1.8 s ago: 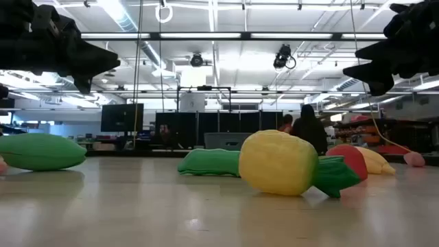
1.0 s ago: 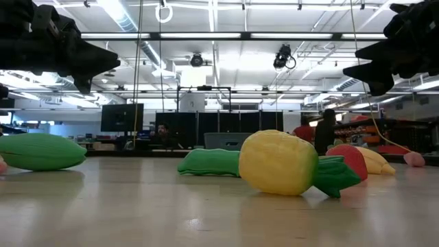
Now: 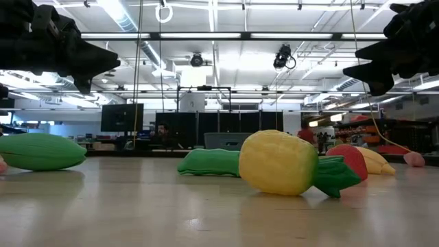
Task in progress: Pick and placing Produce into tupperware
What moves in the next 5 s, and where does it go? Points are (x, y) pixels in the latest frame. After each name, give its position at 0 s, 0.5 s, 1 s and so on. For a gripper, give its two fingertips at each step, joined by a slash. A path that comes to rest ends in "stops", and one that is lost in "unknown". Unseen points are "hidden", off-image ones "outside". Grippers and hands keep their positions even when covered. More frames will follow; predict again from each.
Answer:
robot's left gripper: (120, 65)/(118, 59) (120, 65)/(118, 59) (120, 65)/(118, 59) (120, 65)/(118, 59) (117, 36)/(114, 30) (95, 9)/outside (100, 51)/(97, 37) (100, 89)/(94, 73) (63, 117)/(60, 99) (41, 147)/(35, 133) (49, 153)/(42, 138)
robot's right gripper: (355, 55)/(344, 71) (355, 55)/(344, 71) (355, 55)/(344, 71) (355, 57)/(343, 70) (355, 43)/(343, 56) (355, 20)/(343, 37) (341, 37)/(342, 49) (343, 31)/(341, 47) stops

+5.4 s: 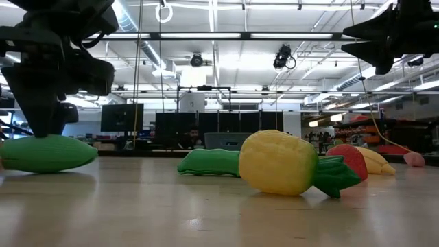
green plush corn cob: (48, 154) (52, 153) (54, 154) (73, 153) stops
robot's left gripper: (51, 152)/(42, 137) (82, 122)/(73, 95) (67, 119)/(52, 95) (44, 140)/(13, 130) (100, 105)/(71, 106) (105, 134)/(73, 139) (60, 128)/(37, 130) (119, 73)/(113, 60) (100, 108)/(93, 99) (81, 130)/(69, 126) (89, 134)/(74, 126)

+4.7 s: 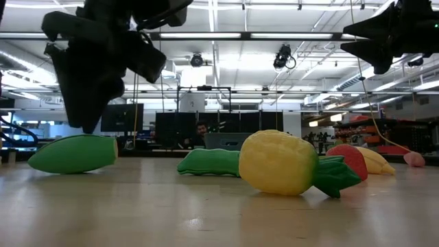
green plush corn cob: (75, 154) (71, 154) (71, 154) (87, 144) (166, 98) (215, 86) (229, 113) (232, 133) (232, 143) (232, 148) (232, 148)
robot's left gripper: (88, 133)/(77, 127) (92, 142)/(75, 136) (82, 174)/(62, 177) (86, 169)/(68, 170) (172, 108)/(162, 108) (234, 83)/(234, 82) (244, 125)/(241, 127) (238, 145)/(236, 148) (239, 145)/(237, 148) (243, 121)/(240, 122) (234, 62)/(230, 50)
robot's right gripper: (343, 31)/(340, 46) (343, 32)/(340, 47) (342, 35)/(339, 49) (341, 36)/(339, 50) (341, 36)/(339, 50) (340, 39)/(339, 52) (339, 42)/(338, 55) (339, 45)/(338, 58) (338, 49)/(337, 61) (338, 49)/(337, 61) (338, 51)/(337, 65)

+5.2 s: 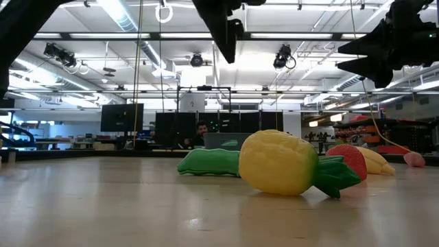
green plush pea pod: (218, 163) (218, 163) (218, 163) (218, 163) (218, 163) (218, 163) (232, 161) (246, 159) stops
robot's left gripper: (230, 63)/(222, 48) (214, 133)/(202, 126) (223, 135)/(213, 119) (237, 148)/(231, 136) (233, 166)/(226, 157) (233, 175)/(227, 171) (223, 131)/(217, 129) (234, 109)/(232, 110) (251, 110)/(245, 108) (256, 139)/(245, 140) (253, 164)/(245, 166)
robot's right gripper: (338, 51)/(337, 65) (338, 51)/(337, 65) (338, 52)/(337, 65) (338, 51)/(337, 63) (338, 52)/(336, 65) (338, 52)/(336, 64) (337, 53)/(336, 65) (337, 55)/(336, 67) (338, 62)/(337, 74) stops

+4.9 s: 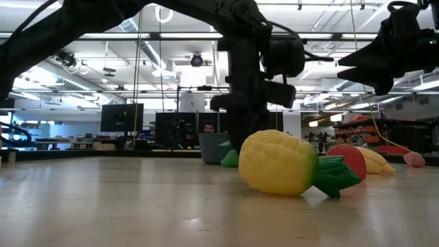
green plush pea pod: (246, 158) (244, 158) (237, 141) (230, 124) (228, 117) hidden hidden hidden hidden hidden hidden
robot's left gripper: (253, 161)/(245, 162) (252, 165)/(247, 166) (257, 135)/(252, 135) (233, 118)/(229, 120) (220, 137)/(217, 138) (217, 140)/(212, 143) (213, 86)/(208, 89) (188, 17)/(188, 18) outside (154, 3)/(157, 3) (150, 24)/(151, 25)
robot's right gripper: (338, 64)/(337, 75) (338, 66)/(337, 77) (338, 67)/(337, 78) (338, 67)/(337, 78) (338, 68)/(337, 79) (338, 68)/(337, 79) (338, 67)/(337, 78) (344, 19)/(339, 36) (364, 47)/(359, 57) (386, 112)/(392, 110) (392, 117)/(405, 113)

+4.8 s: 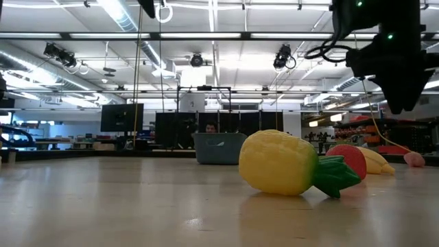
robot's left gripper: (152, 18)/(153, 19) (154, 26)/(155, 26) (159, 26)/(159, 24) stops
robot's right gripper: (397, 115)/(408, 111) (405, 132)/(419, 128) (391, 130)/(408, 128) (367, 117)/(377, 119) (366, 106)/(370, 106) (416, 119)/(414, 115) (408, 136)/(407, 132) outside (425, 155)/(425, 150) (416, 159)/(416, 153) (413, 159)/(413, 152)

